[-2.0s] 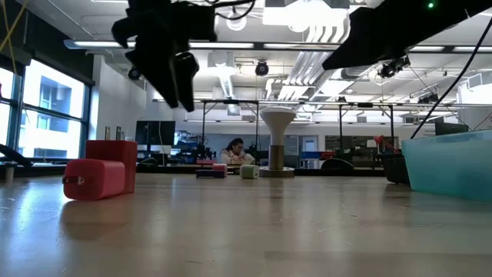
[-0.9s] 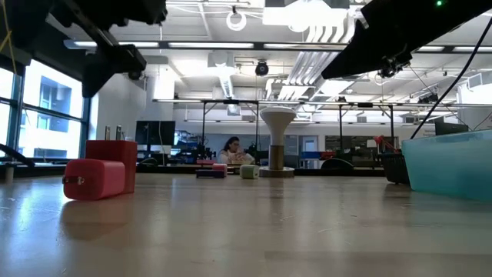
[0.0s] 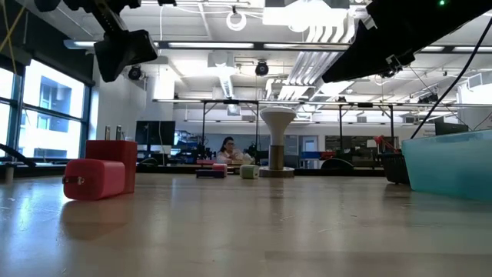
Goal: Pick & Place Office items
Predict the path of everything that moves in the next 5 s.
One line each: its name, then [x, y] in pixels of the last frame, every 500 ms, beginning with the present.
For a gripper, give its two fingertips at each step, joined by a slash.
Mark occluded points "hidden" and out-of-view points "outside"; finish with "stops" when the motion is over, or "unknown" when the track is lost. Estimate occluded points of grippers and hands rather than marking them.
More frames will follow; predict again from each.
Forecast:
dark red wall charger: [111, 165] [111, 165] [111, 165] [111, 165] [111, 165] [112, 165] [112, 165] [114, 165] [121, 159] [142, 132] [182, 78]
robot's left gripper: [107, 79]/[44, 10] [108, 79]/[48, 12] [114, 93]/[65, 76] [105, 107]/[53, 103] [108, 148]/[55, 154] [108, 159]/[53, 163] [127, 156]/[83, 164] [125, 162]/[94, 169] [117, 163]/[103, 166] [137, 126]/[126, 126] [196, 59]/[191, 52]
robot's right gripper: [325, 79]/[332, 80] [324, 81]/[332, 83] [317, 86]/[326, 87] [315, 96]/[322, 98] [315, 96]/[323, 100] [315, 96]/[323, 100] [315, 97]/[323, 101] [315, 97]/[323, 101] [315, 97]/[323, 101] [313, 94]/[320, 98] [303, 78]/[310, 84]

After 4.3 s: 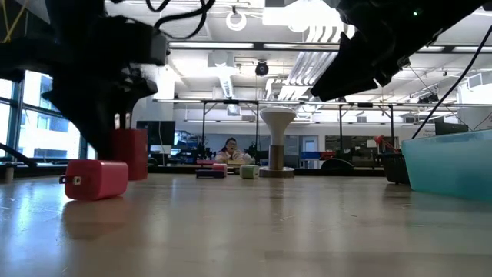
dark red wall charger: [126, 153] [166, 100] [206, 46] [238, 3] hidden hidden hidden hidden hidden [298, 11] [340, 54]
robot's left gripper: [125, 152]/[112, 154] [175, 79]/[168, 74] [215, 33]/[211, 24] outside outside outside outside outside outside outside outside
robot's right gripper: [313, 94]/[321, 99] [309, 89]/[317, 93] [293, 54]/[296, 65] outside outside outside outside outside outside outside/[307, 2] [365, 46]/[368, 50]

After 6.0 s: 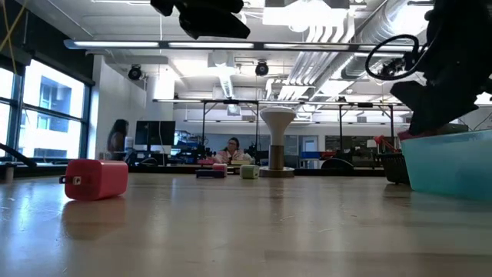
robot's left gripper: [249, 33]/[242, 9] [248, 34]/[241, 10] [244, 42]/[235, 22] [242, 46]/[234, 28] [241, 48]/[233, 30] [241, 48]/[232, 31] [239, 50]/[230, 34] [239, 50]/[230, 34] [239, 53]/[230, 39] [221, 105]/[220, 99] [202, 129]/[207, 126]
robot's right gripper: [413, 132]/[422, 131] [410, 136]/[427, 134] [408, 129]/[423, 126] [405, 114]/[412, 113] [366, 49]/[369, 51] [358, 29]/[358, 32] [354, 21]/[356, 22] [351, 22]/[358, 32] [346, 37]/[352, 53] stops

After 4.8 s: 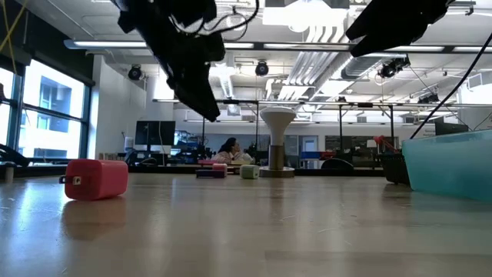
robot's left gripper: [214, 120]/[217, 115] [193, 135]/[203, 130] [194, 158]/[203, 158] [203, 160]/[210, 160] [205, 170]/[212, 170] [206, 170]/[213, 170] [201, 175]/[207, 175] [206, 151]/[209, 154] [199, 154]/[206, 156] [199, 157]/[207, 157] [196, 166]/[204, 167]
robot's right gripper: [347, 38]/[352, 55] [347, 38]/[352, 55] [347, 38]/[352, 55] [347, 38]/[352, 55] [347, 38]/[352, 55] [347, 38]/[352, 55] [347, 38]/[352, 55] [347, 38]/[352, 55] [347, 37]/[353, 56] [347, 38]/[353, 56] [349, 49]/[355, 64]

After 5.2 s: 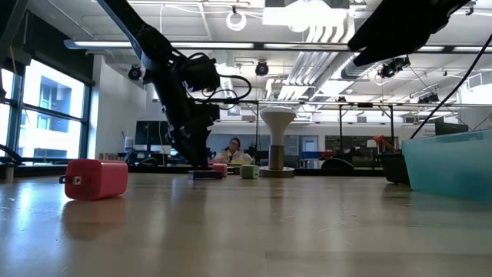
flat dark blue box: [205, 175] [205, 175] [205, 175] [205, 175] [205, 175] [209, 163] [219, 140] [258, 56] [271, 51] [279, 54] [279, 55]
robot's left gripper: [196, 166]/[204, 167] [199, 166]/[207, 166] [198, 168]/[205, 168] [197, 173]/[204, 174] [194, 183]/[201, 186] [195, 184]/[198, 186] [213, 145]/[215, 145] [256, 71]/[253, 60] [272, 67]/[269, 56] [280, 64]/[277, 54] [279, 67]/[277, 57]
robot's right gripper: [349, 49]/[355, 64] [348, 50]/[354, 66] [349, 51]/[355, 67] [349, 51]/[355, 67] [348, 51]/[355, 66] [347, 48]/[354, 65] [346, 43]/[352, 63] [334, 25]/[331, 49] [300, 9]/[298, 34] [288, 43]/[287, 61] [287, 35]/[286, 54]

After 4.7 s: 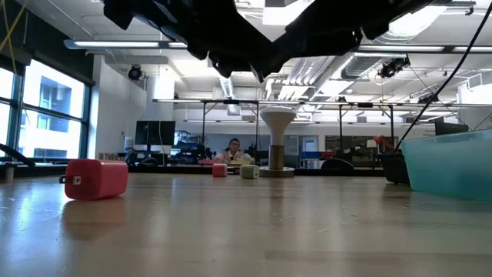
flat dark blue box: [279, 55] [279, 55] [279, 56] [279, 56] [288, 65] [337, 83] [402, 102] [430, 115] [434, 123] [437, 131] [437, 140]
robot's left gripper: [279, 66]/[276, 56] [279, 66]/[277, 57] [279, 66]/[277, 57] [279, 68]/[276, 57] [280, 71]/[276, 50] [268, 87]/[260, 72] [266, 90]/[258, 76] [266, 90]/[258, 75] [266, 91]/[258, 75] [266, 91]/[258, 75] [265, 90]/[254, 74]
robot's right gripper: [288, 33]/[286, 54] [288, 37]/[286, 52] [280, 47]/[279, 59] [280, 48]/[279, 59] [292, 56]/[290, 65] [334, 82]/[337, 86] [404, 110]/[415, 108] [439, 120]/[454, 117] [436, 123]/[452, 120] [429, 132]/[445, 129] [428, 139]/[446, 133]

